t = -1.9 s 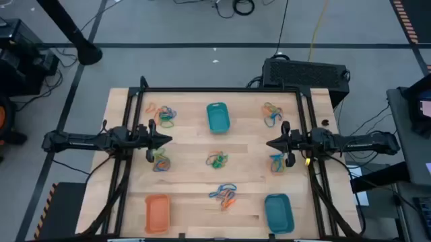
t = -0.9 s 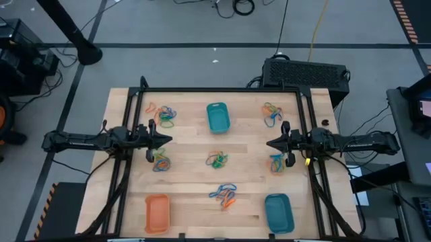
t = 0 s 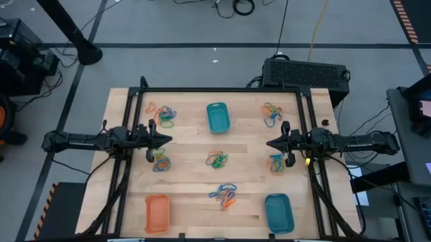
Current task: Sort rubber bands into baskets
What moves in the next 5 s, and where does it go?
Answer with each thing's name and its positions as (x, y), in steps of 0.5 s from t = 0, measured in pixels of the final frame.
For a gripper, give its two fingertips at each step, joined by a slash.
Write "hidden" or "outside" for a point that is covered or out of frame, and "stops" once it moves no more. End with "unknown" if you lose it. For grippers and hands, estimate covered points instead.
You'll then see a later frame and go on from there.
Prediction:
robot's left gripper: (173, 139)/(173, 139) (173, 139)/(173, 139) (172, 133)/(172, 134) (173, 135)/(173, 136) (167, 148)/(167, 149) (163, 158)/(164, 160) (162, 158)/(162, 165) (158, 157)/(159, 164) (160, 158)/(160, 164) (160, 161)/(160, 162) (178, 147)/(178, 147)
robot's right gripper: (266, 143)/(266, 143) (266, 143)/(266, 143) (268, 138)/(268, 138) (264, 132)/(264, 132) (241, 139)/(241, 139) (228, 158)/(228, 158) stops

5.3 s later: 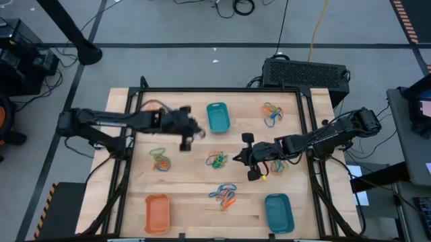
blue rubber band: (199, 135) (216, 110) (218, 119) (218, 124) stops
robot's left gripper: (202, 128)/(202, 128) (220, 111)/(220, 111) (220, 113)/(220, 113) (219, 111)/(220, 113) (205, 106)/(206, 111) (172, 95)/(174, 101) (168, 101)/(168, 106) (169, 105)/(168, 110) (170, 106)/(170, 111) (168, 108)/(168, 113) (168, 109)/(167, 112)

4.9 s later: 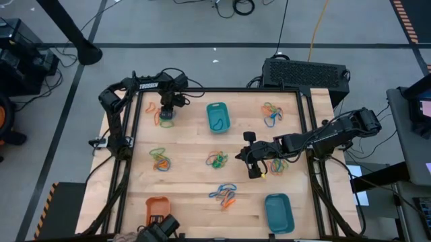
blue rubber band: hidden hidden (170, 106) (185, 98) (208, 105) (217, 115) (218, 119) (219, 120) hidden (220, 120) (220, 120)
robot's left gripper: (168, 109)/(167, 112) (168, 110)/(168, 110) (168, 105)/(168, 105) (183, 93)/(183, 93) (213, 105)/(213, 105) (218, 113)/(218, 113) (218, 111)/(218, 114) (216, 109)/(216, 115) (221, 137)/(219, 143) (222, 171)/(220, 177) (231, 184)/(229, 190)
robot's right gripper: (236, 157)/(236, 157) (236, 157)/(236, 157) (236, 157)/(236, 157) (237, 158)/(237, 158) (241, 158)/(241, 158) (254, 158)/(254, 158) (253, 155)/(253, 155) (254, 155)/(254, 155) (264, 155)/(264, 155) (262, 152)/(262, 152) (254, 157)/(254, 157)

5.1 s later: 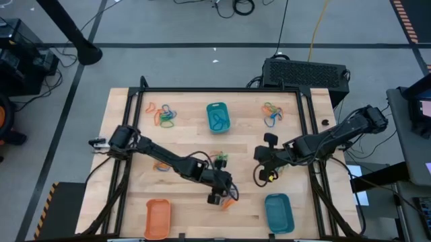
blue rubber band: (228, 188) (228, 188) (228, 188) (227, 187) (225, 175) (219, 140) (218, 131) (216, 122) (216, 115) (216, 120) hidden
robot's left gripper: (231, 182)/(230, 188) (231, 178)/(231, 187) (229, 180)/(228, 188) (229, 184)/(229, 185) (228, 164)/(228, 164) (220, 118)/(220, 118) (214, 101)/(214, 101) (215, 99)/(216, 100) (216, 101)/(217, 102) (216, 100)/(218, 105) (228, 138)/(227, 144)

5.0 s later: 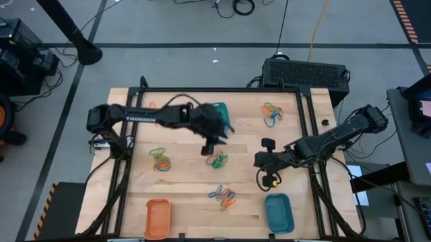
blue rubber band: hidden (277, 157) (277, 157) (277, 157) (277, 157) (277, 157) (277, 157) (277, 156) (266, 136) (236, 118) (221, 115)
robot's left gripper: (228, 138)/(227, 144) (254, 151)/(253, 157) (275, 152)/(275, 157) (276, 152)/(275, 158) (273, 154)/(273, 159) (273, 154)/(273, 159) (273, 155)/(273, 158) (274, 154)/(274, 154) (265, 136)/(265, 136) (229, 110)/(229, 110) (219, 112)/(219, 112)
robot's right gripper: (255, 166)/(255, 166) (276, 158)/(276, 158) (280, 162)/(280, 162) (280, 161)/(280, 161) (280, 160)/(280, 160) (280, 160)/(280, 160) (280, 159)/(280, 159) (280, 159)/(280, 159) (280, 159)/(280, 159) (277, 159)/(277, 159) (276, 158)/(276, 158)

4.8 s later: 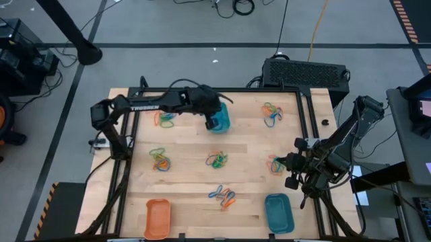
robot's left gripper: (219, 110)/(219, 110) (218, 116)/(218, 116) (216, 113)/(217, 116) (221, 106)/(223, 112) (245, 105)/(247, 111) (266, 110)/(268, 115) (270, 120)/(271, 126) (267, 122)/(267, 128) (252, 97)/(252, 103) (242, 82)/(243, 87) (213, 95)/(214, 100)
robot's right gripper: (277, 160)/(277, 160) (276, 159)/(276, 159) (276, 159)/(276, 159) (276, 159)/(276, 159) (276, 159)/(276, 159) (276, 158)/(276, 158) (276, 158)/(276, 158) (275, 156)/(275, 156) (285, 132)/(285, 132) (282, 122)/(282, 122) (269, 119)/(269, 119)

